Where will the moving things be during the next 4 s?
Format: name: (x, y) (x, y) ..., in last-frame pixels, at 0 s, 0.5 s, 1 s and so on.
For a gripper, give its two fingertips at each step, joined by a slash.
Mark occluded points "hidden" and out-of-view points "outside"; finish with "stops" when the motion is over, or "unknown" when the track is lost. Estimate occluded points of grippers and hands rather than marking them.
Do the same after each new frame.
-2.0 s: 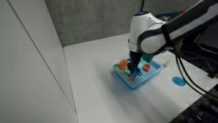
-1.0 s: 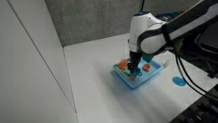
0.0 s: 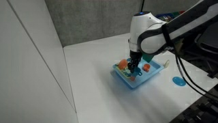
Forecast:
gripper: (136, 68)/(133, 72) (137, 66)/(132, 72) (138, 65)/(131, 72) (138, 62)/(131, 69) (144, 60)/(136, 67) (157, 57)/(148, 62) (173, 52)/(164, 57) (189, 46)/(179, 50) (208, 36)/(196, 39)

